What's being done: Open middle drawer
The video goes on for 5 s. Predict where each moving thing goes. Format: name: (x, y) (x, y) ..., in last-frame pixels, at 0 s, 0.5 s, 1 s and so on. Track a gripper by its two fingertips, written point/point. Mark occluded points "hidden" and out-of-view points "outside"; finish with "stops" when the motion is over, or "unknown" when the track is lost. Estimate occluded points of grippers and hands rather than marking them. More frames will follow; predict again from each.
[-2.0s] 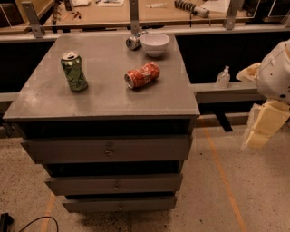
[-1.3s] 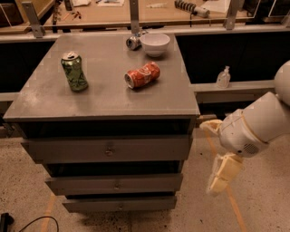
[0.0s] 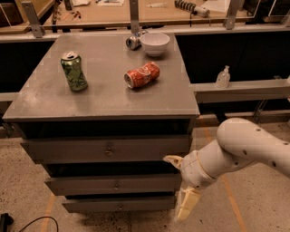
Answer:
robot gripper: (164, 159)/(179, 220) (156, 163)/(169, 221) (148, 168)/(159, 222) (144, 168)/(153, 220) (144, 167)/(150, 219) (145, 167)/(149, 217) (146, 165)/(148, 215) (146, 167)/(146, 211) (144, 172)/(143, 202) (143, 174)/(142, 191) (142, 178)/(141, 190)

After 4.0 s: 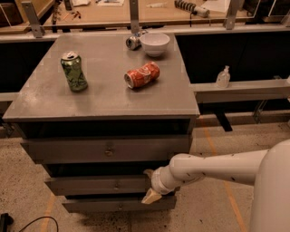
gray drawer with metal knob: (115, 180) (115, 181) (115, 183) (114, 185) (114, 188) stops
robot gripper: (144, 172)/(143, 202) (143, 174)/(142, 191) (142, 178)/(141, 190) (141, 182)/(141, 193) (140, 187)/(140, 196) (139, 186)/(139, 201) (141, 180)/(142, 216) (145, 176)/(145, 226) (143, 182)/(143, 223) (142, 185)/(140, 210) (141, 190)/(140, 207)

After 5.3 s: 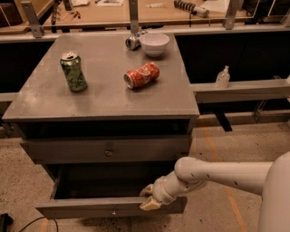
robot gripper: (140, 194)/(140, 207) (138, 197)/(138, 210) (138, 199)/(138, 211) (139, 200)/(139, 213) (141, 199)/(142, 207) (143, 196)/(144, 199) (144, 193)/(144, 195) (141, 191)/(141, 193) (138, 192)/(139, 195) (136, 195)/(136, 198) (133, 198)/(134, 201)

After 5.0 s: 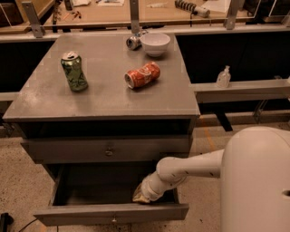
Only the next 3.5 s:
gray drawer with metal knob: (114, 196) (114, 198) (113, 200) stops
robot gripper: (133, 198)/(134, 201) (133, 203)/(133, 205) (131, 208)/(132, 211) (131, 211)/(132, 215) (134, 213)/(135, 218) (139, 213)/(140, 217) (148, 207)/(148, 210) (153, 203)/(153, 206)

